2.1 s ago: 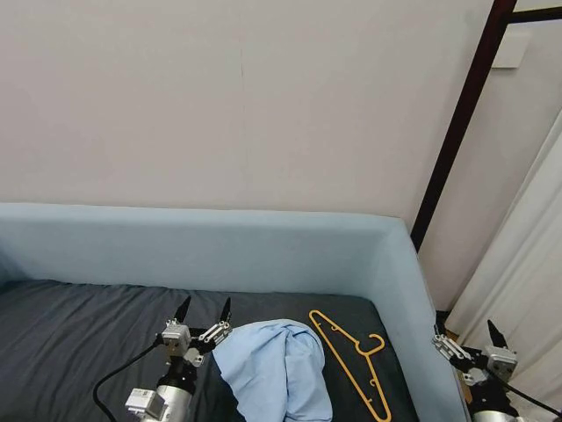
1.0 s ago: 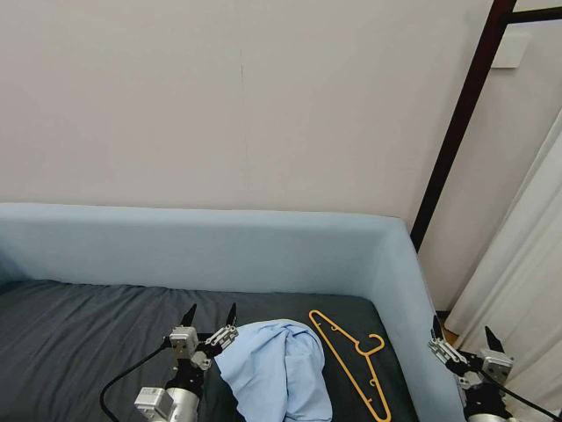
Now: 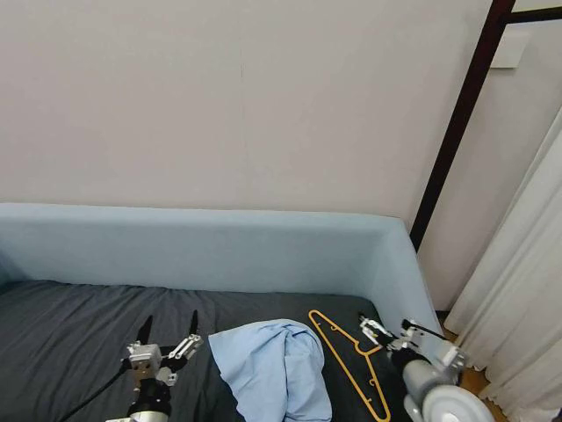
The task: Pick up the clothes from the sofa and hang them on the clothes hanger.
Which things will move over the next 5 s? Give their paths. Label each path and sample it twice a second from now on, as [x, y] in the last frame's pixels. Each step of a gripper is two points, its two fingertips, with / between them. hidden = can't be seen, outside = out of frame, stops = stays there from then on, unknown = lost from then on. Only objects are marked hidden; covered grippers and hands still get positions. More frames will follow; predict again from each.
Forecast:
light blue shirt: [276, 371] [276, 371] [276, 371] [276, 371] [276, 365] [278, 339] [313, 264] [305, 262] [300, 272] [296, 321] [292, 360]
robot's left gripper: [153, 318]/[194, 313] [118, 332]/[162, 323] [100, 336]/[147, 325] [106, 336]/[152, 325] [109, 336]/[155, 325] [112, 335]/[157, 324] [116, 332]/[161, 320] [106, 331]/[153, 318] [104, 337]/[151, 323] [102, 336]/[149, 322] [104, 332]/[149, 320]
robot's right gripper: [390, 332]/[364, 314] [330, 334]/[312, 313] [319, 357]/[297, 342] [314, 360]/[302, 352] [310, 343]/[310, 343] [312, 282]/[312, 282] [342, 208]/[342, 208] [332, 195]/[332, 195] [311, 240]/[311, 240] [296, 368]/[296, 368] [292, 397]/[284, 417]

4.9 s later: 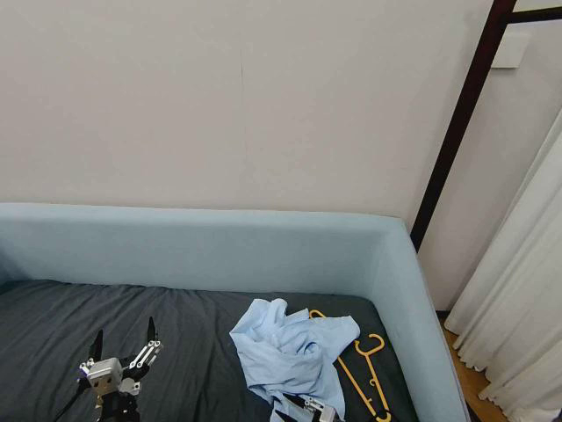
light blue shirt: [292, 360] [292, 360] [292, 360] [292, 360] [292, 360] [294, 345] [299, 309] [303, 272] [304, 266] [300, 305] [296, 345]
robot's left gripper: [102, 333]/[148, 320] [108, 330]/[153, 318] [96, 333]/[142, 319] [101, 330]/[146, 317] [103, 329]/[147, 316] [102, 330]/[147, 317] [100, 328]/[145, 315] [90, 330]/[137, 316] [79, 333]/[128, 317] [89, 335]/[137, 319] [97, 333]/[143, 319]
robot's right gripper: [286, 396]/[280, 410] [330, 346]/[305, 342] [343, 353]/[318, 338] [332, 358]/[312, 347] [324, 357]/[319, 355] [320, 323]/[320, 323] [316, 223]/[316, 223] [318, 142]/[318, 142] [295, 120]/[294, 120] [311, 272]/[311, 272] [353, 289]/[348, 289]

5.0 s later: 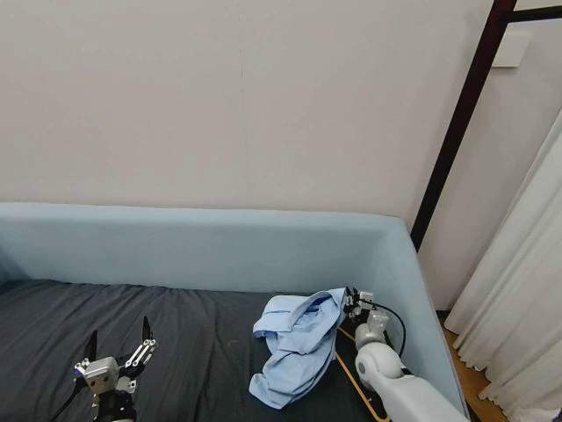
light blue shirt: [296, 345] [296, 347] [296, 347] [296, 347] [295, 347] [295, 346] [295, 346] [295, 345] [295, 345] [304, 338] [299, 301]
robot's left gripper: [97, 333]/[143, 319] [100, 330]/[146, 317] [102, 330]/[147, 317] [98, 331]/[143, 317] [101, 331]/[146, 317] [102, 331]/[147, 318] [101, 332]/[146, 318] [101, 331]/[146, 318] [119, 325]/[162, 313] [128, 314]/[169, 303] [135, 313]/[173, 301]
robot's right gripper: [353, 289]/[348, 289] [360, 316]/[342, 302] [327, 362]/[306, 345] [317, 351]/[302, 338] [312, 346]/[307, 343] [311, 351]/[301, 343] [310, 353]/[303, 347] [309, 344]/[309, 344] [308, 314]/[308, 314] [318, 266]/[318, 266] [300, 190]/[300, 190]

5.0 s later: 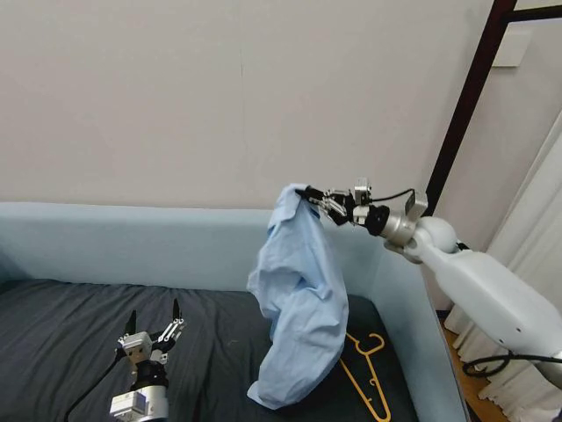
light blue shirt: [299, 301] [272, 255] [257, 327] [268, 362] [270, 366] [270, 365] [269, 364] [269, 363] [268, 363] [268, 363] [266, 354]
robot's left gripper: [135, 313]/[173, 301] [132, 312]/[168, 299] [126, 314]/[162, 301] [155, 309]/[189, 304] [176, 309]/[208, 311] [239, 292]/[258, 312] [274, 314]/[283, 341] [270, 331]/[279, 358] [271, 341]/[276, 354] [271, 351]/[271, 351] [268, 307]/[268, 307]
robot's right gripper: [300, 190]/[300, 190] [278, 116]/[278, 117] [273, 229]/[273, 229] [313, 352]/[313, 352] [313, 377]/[313, 377] [305, 369]/[305, 369] [301, 360]/[301, 360] [296, 364]/[296, 364] [289, 361]/[289, 362] [289, 361]/[289, 361] [298, 336]/[298, 336]

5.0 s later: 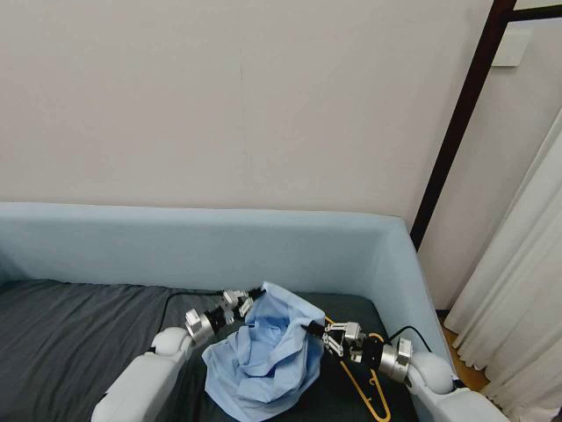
light blue shirt: [266, 354] [284, 276] [295, 237] [301, 304] [281, 266] [257, 289] [263, 343] stops
robot's left gripper: [268, 307]/[268, 307] [247, 180]/[248, 180] [218, 118]/[218, 118] [225, 223]/[225, 223] [183, 161]/[183, 161] [188, 204]/[188, 204] [216, 281]/[216, 281] [220, 279]/[221, 279] [227, 274]/[227, 275] [222, 267]/[223, 267] [228, 263]/[228, 263]
robot's right gripper: [298, 336]/[298, 336] [347, 257]/[347, 258] [364, 183]/[364, 183] [349, 261]/[349, 261] [348, 196]/[348, 196] [319, 238]/[319, 238] [311, 305]/[311, 305] [351, 326]/[340, 328] [380, 356]/[353, 356] [382, 359]/[358, 362] [375, 367]/[365, 368]

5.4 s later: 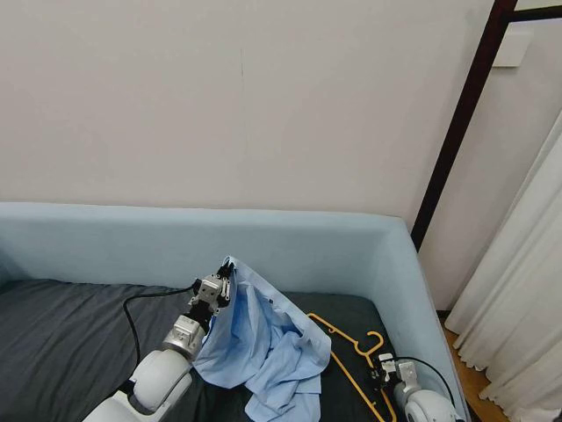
orange clothes hanger: [356, 364] [376, 295] [335, 308] [322, 315] [309, 323] [316, 304] [314, 310] [305, 306] [297, 302] [297, 294] [297, 286]
robot's left gripper: [230, 263]/[230, 263] [231, 264]/[231, 264] [226, 258]/[226, 258] [231, 260]/[231, 260] [238, 269]/[238, 269] [239, 284]/[239, 284] [261, 304]/[261, 304] [274, 308]/[274, 308] [295, 332]/[295, 332] [274, 322]/[279, 325] [232, 307]/[254, 323]
robot's right gripper: [373, 368]/[371, 368] [396, 296]/[395, 297] [370, 317]/[369, 318] [347, 339]/[346, 340] [337, 325]/[336, 326] [346, 307]/[345, 308] [344, 314]/[342, 315] [334, 307]/[332, 308] [324, 297]/[322, 298] [331, 280]/[330, 281] [333, 269]/[331, 270]

